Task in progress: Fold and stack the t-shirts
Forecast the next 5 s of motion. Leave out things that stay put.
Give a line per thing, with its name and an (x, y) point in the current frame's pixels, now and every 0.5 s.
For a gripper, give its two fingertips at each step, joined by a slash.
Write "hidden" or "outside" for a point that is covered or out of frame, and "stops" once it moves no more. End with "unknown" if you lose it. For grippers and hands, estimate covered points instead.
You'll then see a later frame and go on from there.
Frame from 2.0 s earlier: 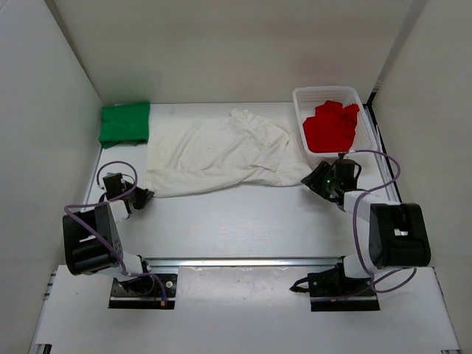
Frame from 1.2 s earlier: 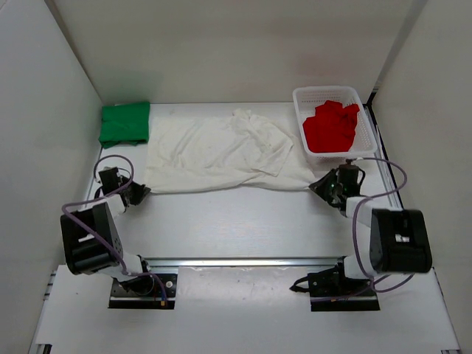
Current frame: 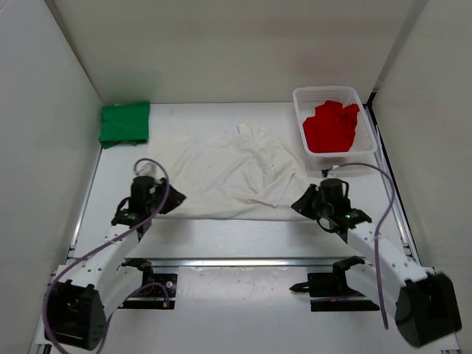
robot's left gripper: (178, 199)/(184, 196) (207, 209)/(213, 207) (202, 215)/(207, 213) (204, 215)/(208, 214) (220, 211)/(225, 210) (214, 224)/(219, 223) (196, 174)/(203, 171) (174, 157)/(180, 152) (176, 159)/(182, 154) (173, 158)/(179, 154) (157, 145)/(164, 140)
robot's right gripper: (293, 205)/(293, 206) (274, 207)/(278, 208) (270, 202)/(271, 203) (257, 169)/(257, 169) (267, 184)/(267, 184) (281, 213)/(282, 214) (271, 142)/(271, 142) (268, 126)/(273, 127) (268, 127)/(273, 128) (268, 129)/(269, 129) (279, 122)/(279, 122)

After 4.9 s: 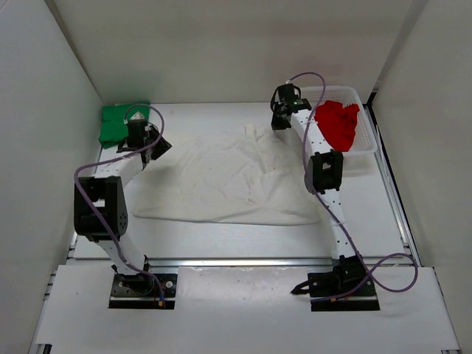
white t-shirt: (226, 179) (228, 177) (228, 177) (228, 177) (228, 177) (228, 177) (226, 180) (226, 185) (227, 191) (228, 195) (228, 196)
robot's left gripper: (163, 150)/(170, 145) (147, 143)/(156, 136) (149, 129)/(158, 124) (150, 136)/(159, 132) (152, 133)/(156, 130) (155, 134)/(157, 134) (155, 135)/(156, 134) (144, 148)/(146, 147) (137, 152)/(138, 151) (136, 184)/(138, 181) (146, 170)/(151, 163)
robot's right gripper: (275, 127)/(275, 127) (291, 110)/(291, 110) (288, 111)/(288, 111) (286, 111)/(286, 111) (283, 110)/(283, 110) (285, 110)/(285, 110) (295, 130)/(295, 130) (309, 153)/(309, 153) (308, 179)/(308, 179) (305, 210)/(305, 210) (293, 189)/(293, 189)

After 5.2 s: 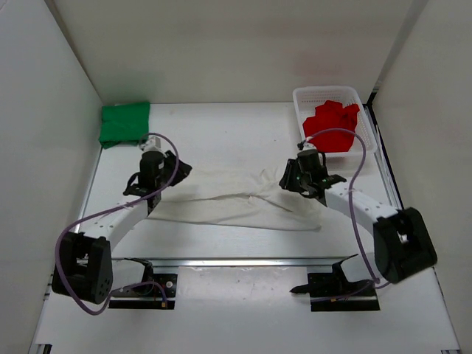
robot's left gripper: (183, 170)/(189, 166) (186, 184)/(192, 180) (188, 180)/(193, 176) (189, 179)/(195, 175) (217, 178)/(223, 175) (197, 178)/(203, 174) (184, 182)/(188, 178) (169, 187)/(172, 181) (168, 179)/(171, 173) (185, 182)/(189, 177) (165, 184)/(167, 178)
robot's right gripper: (281, 183)/(285, 183) (270, 179)/(275, 179) (266, 188)/(266, 188) (254, 218)/(258, 217) (299, 180)/(301, 181) (305, 175)/(308, 177) (305, 174)/(308, 175) (312, 174)/(312, 174) (307, 171)/(310, 173) (301, 164)/(307, 167) (310, 168)/(310, 168)

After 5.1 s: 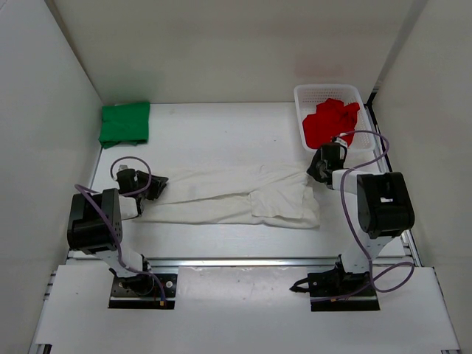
white t-shirt: (226, 195) (227, 196) (225, 190) (216, 166) (213, 159) (216, 162) (226, 168) (255, 188) (255, 187) (245, 176) (242, 171)
robot's left gripper: (164, 184)/(167, 178) (168, 176)/(170, 170) (207, 193)/(213, 190) (195, 202)/(202, 199) (187, 202)/(197, 198) (178, 193)/(188, 189) (186, 197)/(195, 195) (194, 225)/(206, 224) (203, 233)/(216, 233) (205, 227)/(216, 227) (208, 229)/(221, 229)
robot's right gripper: (310, 168)/(310, 168) (306, 163)/(313, 167) (272, 191)/(272, 191) (238, 135)/(239, 135) (241, 147)/(248, 147) (207, 193)/(214, 194) (232, 198)/(232, 198) (274, 183)/(286, 187) (274, 148)/(287, 152) (255, 135)/(256, 135) (258, 122)/(269, 123)

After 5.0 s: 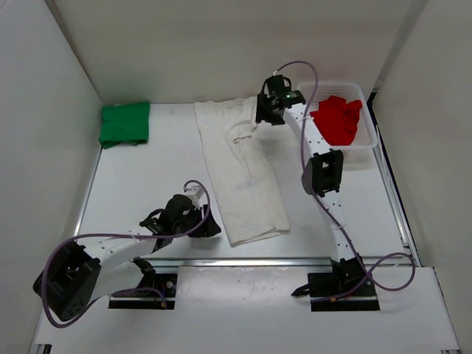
robot's left gripper: (208, 229)/(221, 229) (218, 236)/(230, 236) (227, 229)/(237, 231) (230, 230)/(243, 237) (229, 233)/(239, 242) (231, 233)/(237, 239) (233, 238)/(234, 239) (228, 241)/(228, 242) (224, 243)/(224, 243) (213, 243)/(215, 245) (202, 232)/(220, 238)
robot's right gripper: (258, 122)/(270, 123) (275, 141)/(282, 140) (292, 209)/(295, 209) (289, 210)/(291, 210) (289, 209)/(291, 209) (288, 210)/(290, 210) (284, 212)/(292, 214) (281, 223)/(282, 223) (283, 224)/(283, 224) (283, 225)/(283, 225) (281, 224)/(287, 225)

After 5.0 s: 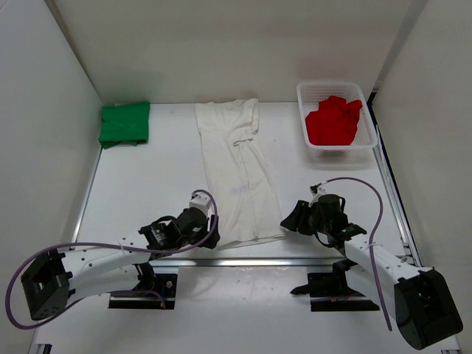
white t-shirt: (238, 173) (238, 173) (237, 176) (237, 169) (237, 161) (236, 155) (236, 153) (237, 157) (240, 173) stops
robot's left gripper: (202, 232)/(220, 238) (216, 239)/(227, 240) (223, 245)/(223, 245) (212, 239)/(212, 239) (203, 173)/(203, 173) (205, 157)/(205, 157) (195, 152)/(203, 148) (217, 192)/(221, 191) (208, 217)/(213, 215) (198, 216)/(209, 214) (205, 217)/(212, 216)
robot's right gripper: (281, 224)/(287, 225) (282, 228)/(285, 229) (280, 235)/(280, 235) (280, 240)/(280, 240) (273, 165)/(273, 165) (267, 154)/(267, 154) (270, 150)/(277, 152) (266, 188)/(266, 188) (271, 213)/(271, 213) (272, 215)/(279, 216) (270, 216)/(273, 216)

